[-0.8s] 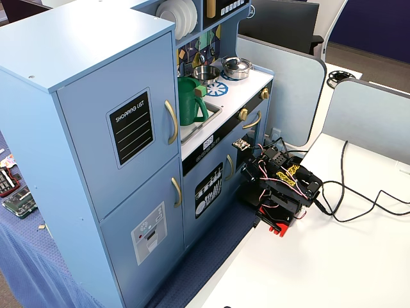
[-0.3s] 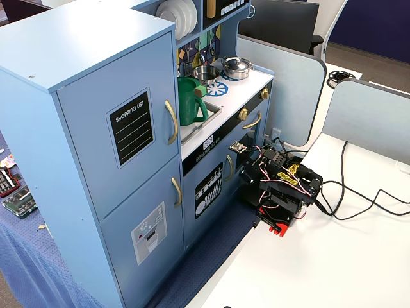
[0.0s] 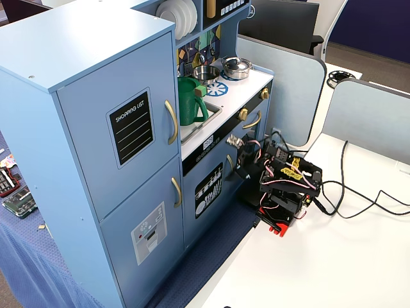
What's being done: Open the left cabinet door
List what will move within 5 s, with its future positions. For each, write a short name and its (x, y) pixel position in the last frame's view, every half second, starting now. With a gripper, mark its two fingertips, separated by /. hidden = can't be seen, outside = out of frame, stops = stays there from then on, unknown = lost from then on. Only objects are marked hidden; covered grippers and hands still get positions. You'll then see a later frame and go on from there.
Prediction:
blue cabinet door with shopping list: (128, 126) (128, 126) (128, 126) (128, 126) (134, 129) (142, 135) (140, 133) (140, 133) (144, 138) (151, 147) (151, 147)
gripper: (229, 176)/(229, 176) (198, 137)/(198, 138) (180, 125)/(179, 128) (174, 126)/(174, 130) (173, 139)/(173, 143) (191, 140)/(192, 144) (202, 121)/(201, 123) (188, 115)/(188, 116) (183, 138)/(183, 139) (189, 158)/(189, 159) (198, 143)/(198, 144)

